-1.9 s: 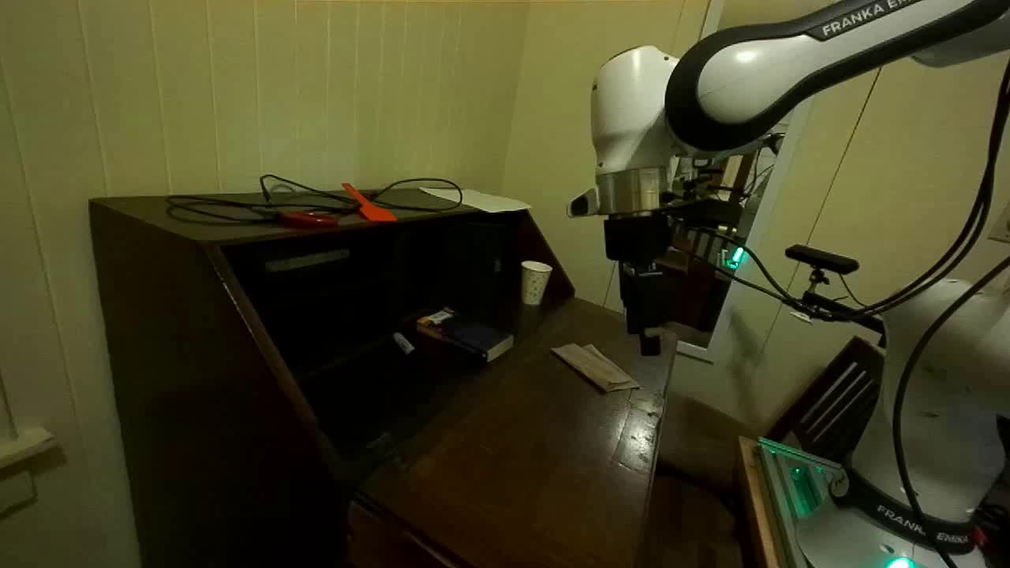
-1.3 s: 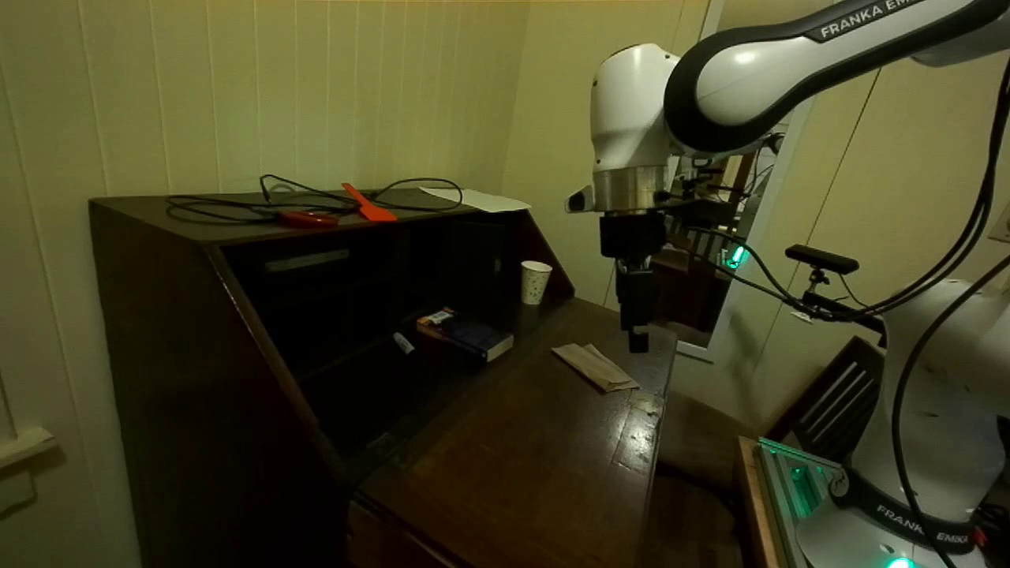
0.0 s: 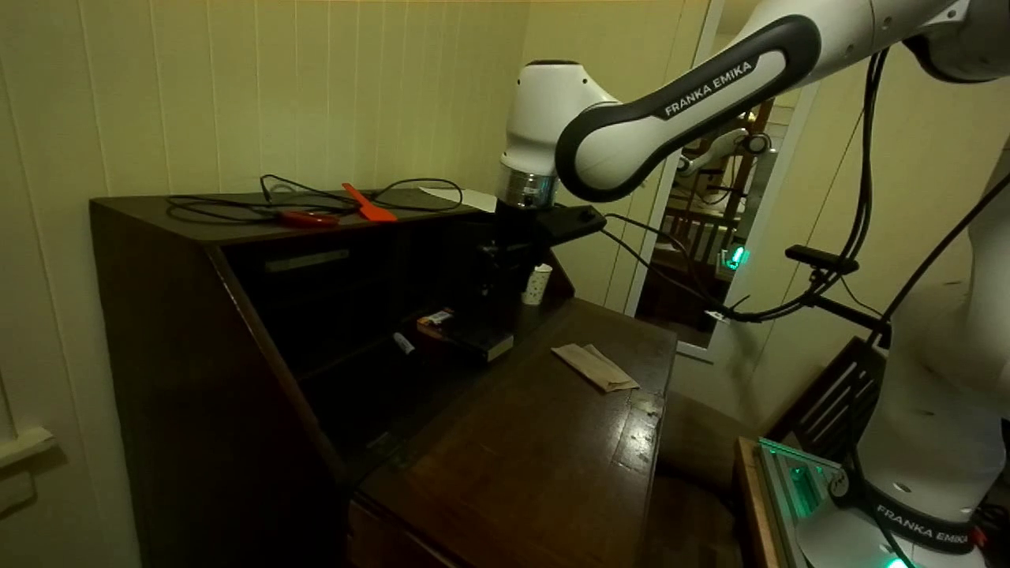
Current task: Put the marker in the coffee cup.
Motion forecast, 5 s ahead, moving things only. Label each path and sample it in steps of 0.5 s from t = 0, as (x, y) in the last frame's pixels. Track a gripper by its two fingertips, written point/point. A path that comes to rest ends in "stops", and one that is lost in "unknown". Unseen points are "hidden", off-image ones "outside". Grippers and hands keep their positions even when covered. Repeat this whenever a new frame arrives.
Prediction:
gripper: (518, 289)/(484, 303) (537, 280)/(513, 297) (549, 277)/(530, 290) (550, 281)/(528, 294) (510, 292)/(470, 295) (470, 313)/(426, 307) (468, 319)/(425, 314) (458, 349)/(414, 348) (444, 348)/(406, 349) (429, 354)/(404, 356) (423, 356)/(412, 357)

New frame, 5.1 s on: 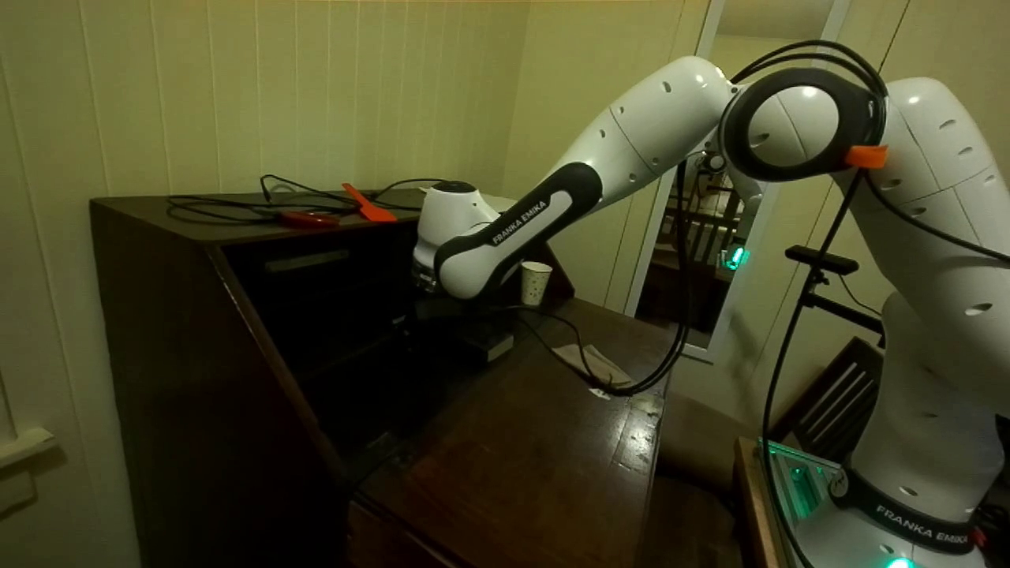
grey marker with black cap: (406, 346) (424, 326) (469, 304) (500, 292) (508, 287) (509, 283) (511, 278) (532, 257) (540, 226) (554, 227) (581, 231)
gripper: (423, 356)/(413, 357) (439, 332)/(429, 332) (482, 302)/(472, 301) (503, 302)/(493, 302) (518, 301)/(507, 300) (508, 293)/(499, 289) (511, 290)/(502, 285) (535, 263)/(528, 257) (540, 230)/(535, 223) (549, 230)/(546, 224) (579, 232)/(578, 227)

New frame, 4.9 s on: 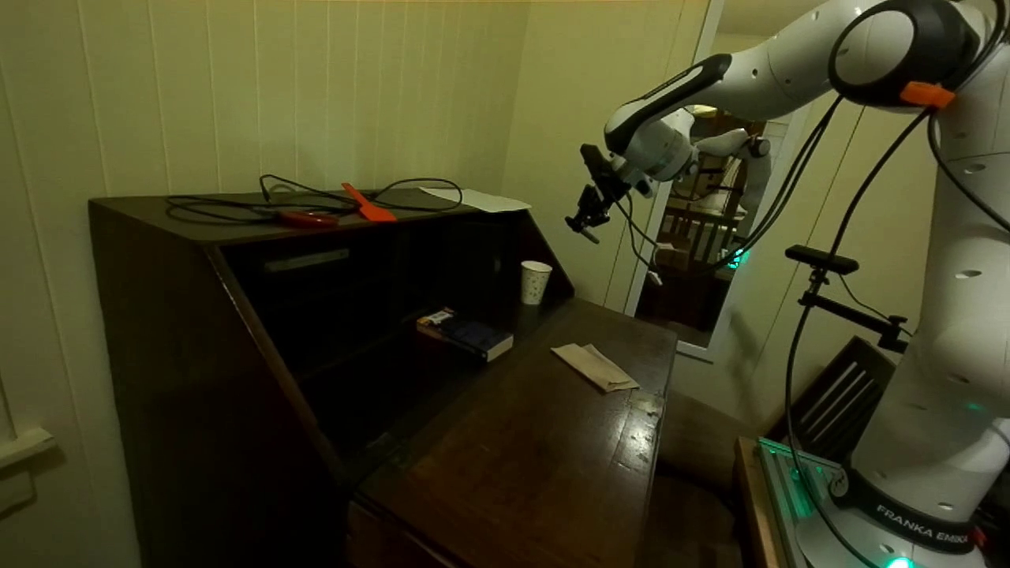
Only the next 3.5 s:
grey marker with black cap: (582, 230) (572, 232) (567, 222) (557, 217) (543, 222) (532, 237) (528, 254) (528, 275)
gripper: (577, 231)/(575, 226) (569, 233)/(568, 228) (564, 212)/(563, 209) (560, 217)/(560, 213) (541, 214)/(541, 212) (529, 238)/(529, 235) (526, 238)/(527, 236) (532, 246)/(532, 244)

